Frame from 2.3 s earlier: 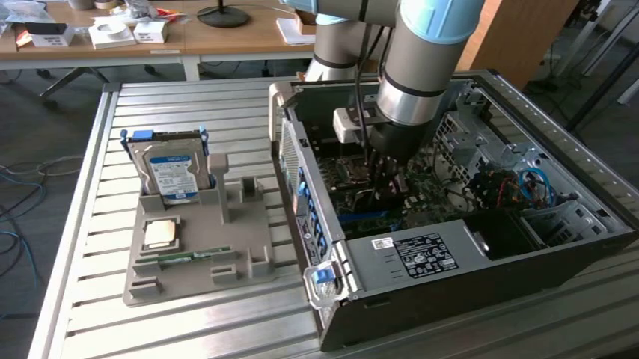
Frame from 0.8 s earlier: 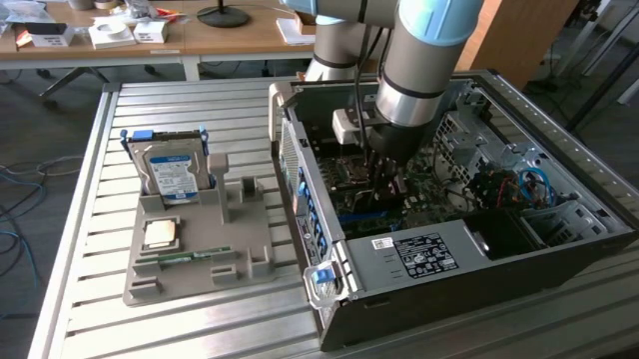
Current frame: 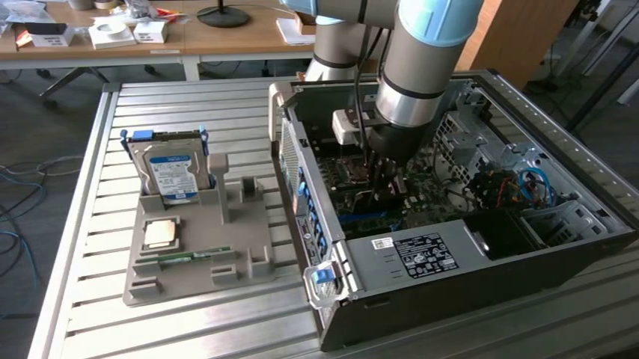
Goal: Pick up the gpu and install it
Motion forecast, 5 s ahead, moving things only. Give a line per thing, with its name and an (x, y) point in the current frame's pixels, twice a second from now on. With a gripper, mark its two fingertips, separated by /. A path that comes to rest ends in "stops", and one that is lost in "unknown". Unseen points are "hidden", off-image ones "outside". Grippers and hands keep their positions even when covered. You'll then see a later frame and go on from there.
gripper: (372, 194)/(375, 202) (371, 194)/(375, 202) (371, 194)/(374, 202) (371, 193)/(375, 204) (371, 191)/(376, 202) (373, 186)/(378, 197) (375, 178)/(380, 189) (378, 169)/(383, 181) (381, 160)/(386, 172) (384, 152)/(389, 163) (385, 150)/(390, 161)

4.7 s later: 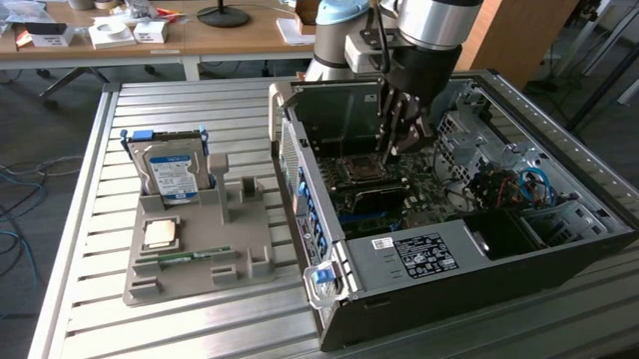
gripper: (384, 150)/(390, 161) (385, 150)/(390, 161) (385, 150)/(390, 161) (385, 150)/(390, 161) (387, 155)/(388, 156) (387, 155)/(387, 156) (387, 155)/(387, 156) (386, 158)/(386, 158) (384, 163)/(384, 163) (383, 167)/(383, 167) (381, 171)/(381, 171)

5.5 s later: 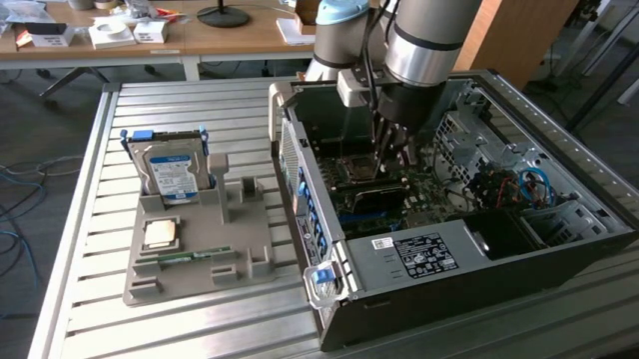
gripper: (380, 175)/(380, 175) (378, 178)/(378, 179) (377, 181)/(377, 181) (377, 181)/(377, 181) (371, 178)/(372, 178) (370, 180)/(370, 180) (369, 182)/(369, 182) stops

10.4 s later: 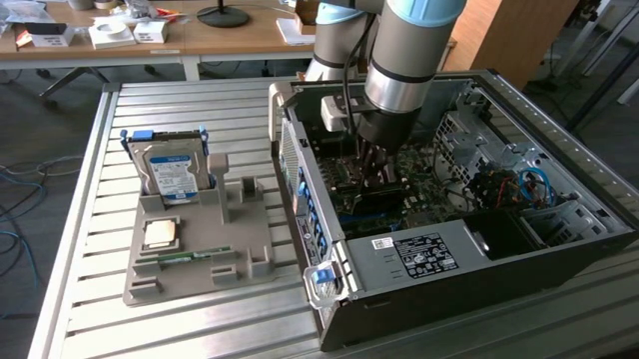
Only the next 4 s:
gripper: (365, 189)/(365, 189) (365, 189)/(365, 189) (364, 190)/(364, 190) (364, 190)/(364, 190) (364, 190)/(364, 190) (365, 187)/(365, 187) (367, 181)/(367, 181) (369, 174)/(369, 174) (371, 166)/(371, 167)

